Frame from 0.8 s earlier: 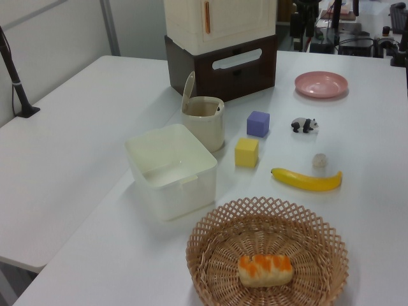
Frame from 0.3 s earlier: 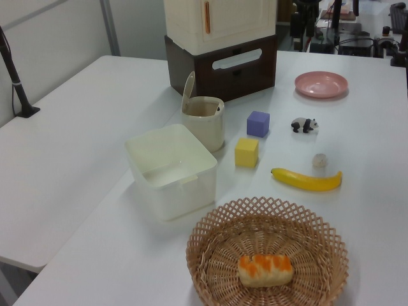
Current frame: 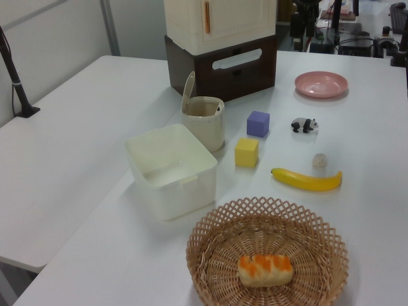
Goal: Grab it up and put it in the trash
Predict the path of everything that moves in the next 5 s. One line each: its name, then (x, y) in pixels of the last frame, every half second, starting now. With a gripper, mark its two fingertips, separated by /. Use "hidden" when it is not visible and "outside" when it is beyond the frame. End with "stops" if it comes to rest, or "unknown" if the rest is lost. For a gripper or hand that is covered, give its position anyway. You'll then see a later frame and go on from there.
crumpled white paper ball: (319, 160) (319, 160) (319, 160) (319, 160) (319, 160) (319, 160) (319, 160) (319, 160) (316, 156) (297, 142) (256, 112)
gripper: (310, 37)/(299, 50) (310, 38)/(299, 50) (310, 40)/(299, 52) (306, 41)/(295, 53) (303, 47)/(294, 60) (309, 65)/(301, 79) (319, 106)/(314, 122) (321, 143)/(319, 161) (319, 162)/(319, 167) (300, 146)/(299, 150) (255, 114)/(254, 118)

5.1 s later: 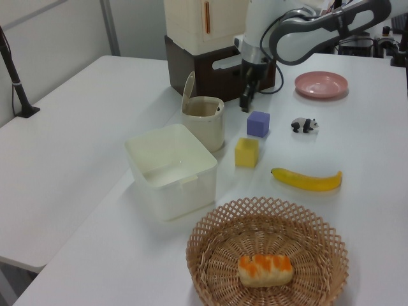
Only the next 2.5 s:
crumpled white paper ball: (247, 106) (219, 94) (208, 105) hidden hidden hidden
gripper: (247, 109)/(245, 113) (218, 95)/(216, 98) (209, 92)/(204, 100) (212, 88)/(203, 100) (252, 75)/(243, 89) (297, 49)/(287, 62)

